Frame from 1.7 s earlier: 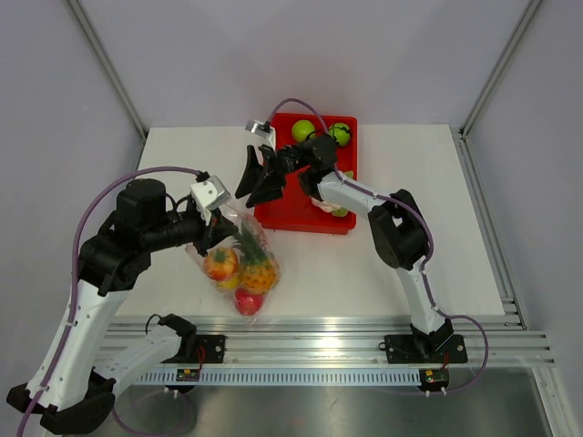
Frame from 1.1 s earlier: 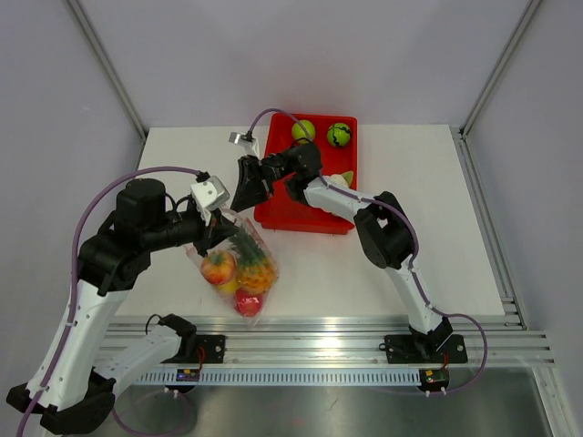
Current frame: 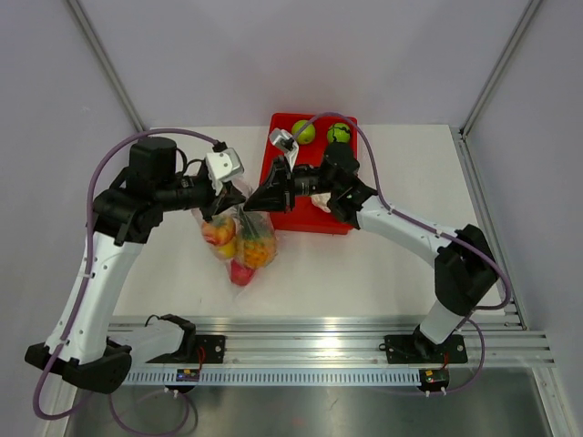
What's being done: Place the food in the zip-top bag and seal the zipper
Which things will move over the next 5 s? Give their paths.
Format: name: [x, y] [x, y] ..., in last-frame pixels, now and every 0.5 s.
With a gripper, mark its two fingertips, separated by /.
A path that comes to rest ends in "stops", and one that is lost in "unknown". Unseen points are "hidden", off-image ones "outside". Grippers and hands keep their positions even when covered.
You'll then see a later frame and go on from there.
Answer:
robot's left gripper: [246, 198]/[246, 198] [241, 224]/[241, 224] [242, 223]/[242, 223] [242, 225]/[242, 225] [242, 226]/[242, 226] [236, 212]/[246, 239] [238, 149]/[257, 174] [249, 172]/[263, 195] [262, 187]/[268, 200] [264, 196]/[266, 199] [262, 196]/[262, 196]
robot's right gripper: [243, 207]/[243, 207] [257, 219]/[257, 219] [263, 207]/[276, 188] [265, 199]/[270, 184] [259, 197]/[259, 190] [259, 193]/[259, 193] [261, 196]/[261, 196] [263, 195]/[263, 195] [262, 201]/[262, 201] [262, 201]/[262, 201] [261, 197]/[261, 197]

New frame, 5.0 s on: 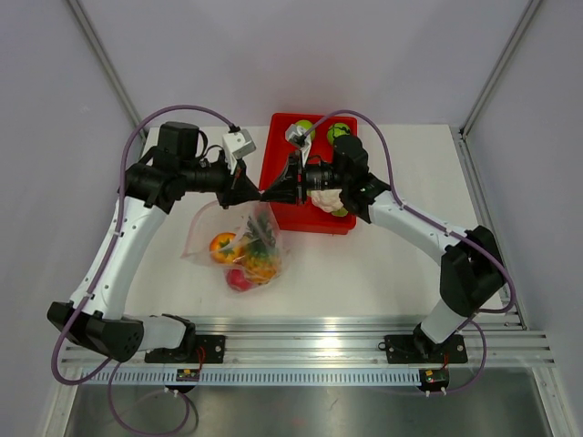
clear zip-top bag with toy food: [238, 244] [242, 241] [258, 237] [283, 231] [294, 233] [303, 228] [304, 227] [300, 232] [297, 235] [304, 232] [379, 194]
robot's left gripper: [262, 196]/[262, 196] [261, 201]/[261, 201] [259, 205]/[259, 206] [257, 212]/[257, 212] [247, 218]/[247, 218] [250, 211]/[250, 211] [265, 211]/[266, 211] [264, 217]/[264, 217] [263, 218]/[263, 218] [257, 208]/[267, 228] [231, 186]/[253, 218]
robot's right gripper: [261, 196]/[261, 196] [269, 194]/[269, 194] [291, 191]/[291, 191] [331, 193]/[331, 193] [350, 197]/[350, 197] [367, 190]/[367, 190] [365, 193]/[389, 180] [319, 204]/[333, 173] [301, 215]/[307, 183] [312, 202]/[312, 202] [421, 155]/[421, 155]

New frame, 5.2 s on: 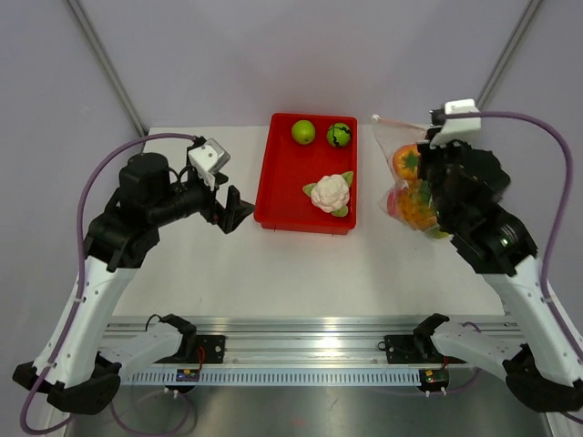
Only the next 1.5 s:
clear zip-top bag with toy food: [413, 178] [383, 195] [382, 209] [382, 213]
robot's left gripper: [230, 180]/[256, 206] [222, 182]/[251, 204] [218, 181]/[249, 200] [212, 183]/[244, 201]
robot's right gripper: [430, 135]/[430, 135] [373, 170]/[411, 160] [433, 159]/[470, 172] [426, 170]/[457, 188]

